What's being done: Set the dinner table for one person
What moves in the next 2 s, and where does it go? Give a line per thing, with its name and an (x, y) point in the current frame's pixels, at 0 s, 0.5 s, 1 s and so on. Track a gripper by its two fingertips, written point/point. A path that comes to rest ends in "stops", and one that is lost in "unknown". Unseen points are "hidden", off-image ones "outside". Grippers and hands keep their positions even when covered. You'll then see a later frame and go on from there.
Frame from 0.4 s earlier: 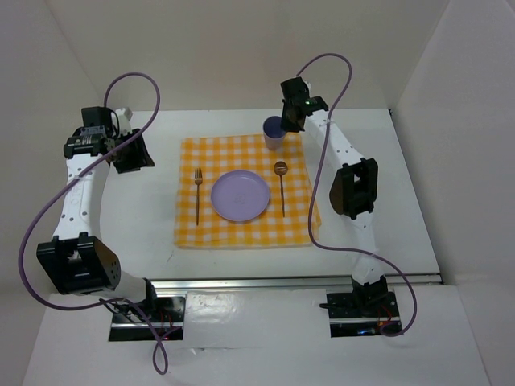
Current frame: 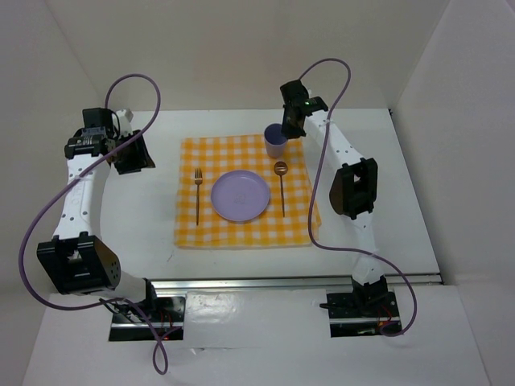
robot's left gripper: (141, 168)/(154, 165) (141, 169)/(154, 165) (139, 169)/(152, 165) (118, 192)/(133, 189) (110, 207)/(125, 204)
robot's right gripper: (289, 137)/(289, 137) (274, 132)/(292, 135) (317, 102)/(345, 111) (335, 178)/(361, 190) (345, 193)/(370, 207)

